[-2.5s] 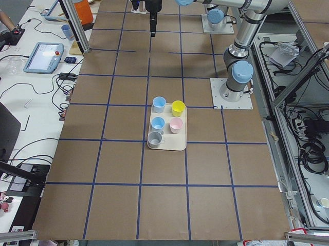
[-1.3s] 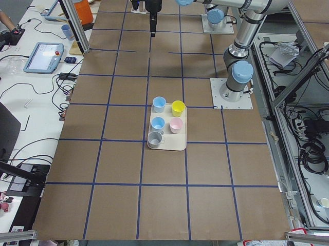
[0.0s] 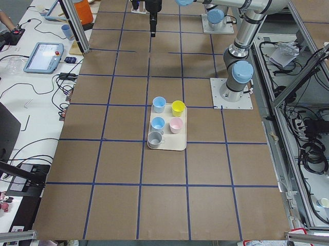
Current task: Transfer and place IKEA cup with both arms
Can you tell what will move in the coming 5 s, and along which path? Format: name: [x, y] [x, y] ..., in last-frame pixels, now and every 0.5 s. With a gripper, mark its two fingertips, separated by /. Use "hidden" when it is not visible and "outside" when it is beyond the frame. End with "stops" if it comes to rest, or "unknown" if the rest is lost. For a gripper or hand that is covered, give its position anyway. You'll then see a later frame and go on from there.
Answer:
robot's left gripper: [153, 37]/[153, 27] [153, 37]/[153, 27] [153, 37]/[153, 27] [153, 37]/[153, 26] [153, 37]/[153, 26] [153, 37]/[153, 26] [152, 36]/[153, 26] [152, 36]/[151, 25] [148, 35]/[147, 20] [145, 31]/[144, 13] [143, 20]/[147, 1]

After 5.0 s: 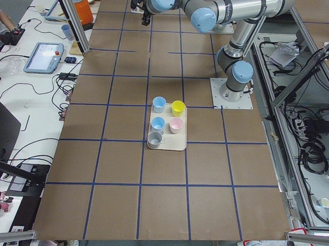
robot's left gripper: [143, 20]/[148, 1] [148, 8]/outside outside outside outside outside outside outside outside outside outside

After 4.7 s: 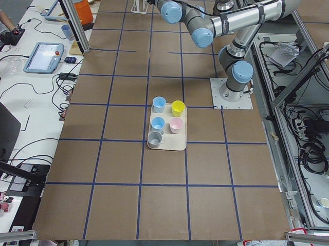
cream plastic cup: hidden hidden [144, 40] [155, 73] [164, 99] [172, 122] [176, 137] stops
robot's left gripper: outside [146, 4]/[146, 3] [145, 36]/[145, 35] [155, 68]/[155, 67] [169, 99]/[169, 99] [177, 124]/[178, 123] [178, 132]/[178, 131] [177, 134]/[177, 133] [177, 134]/[177, 134] [177, 133]/[177, 132] [176, 135]/[177, 130]

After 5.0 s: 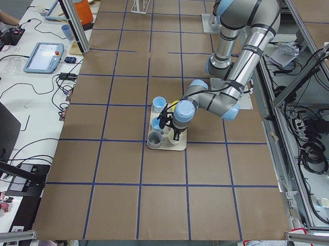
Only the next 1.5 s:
robot's left gripper: [176, 135]/[177, 130] [173, 137]/[176, 123] [157, 101]/[159, 87] [153, 60]/[155, 49]

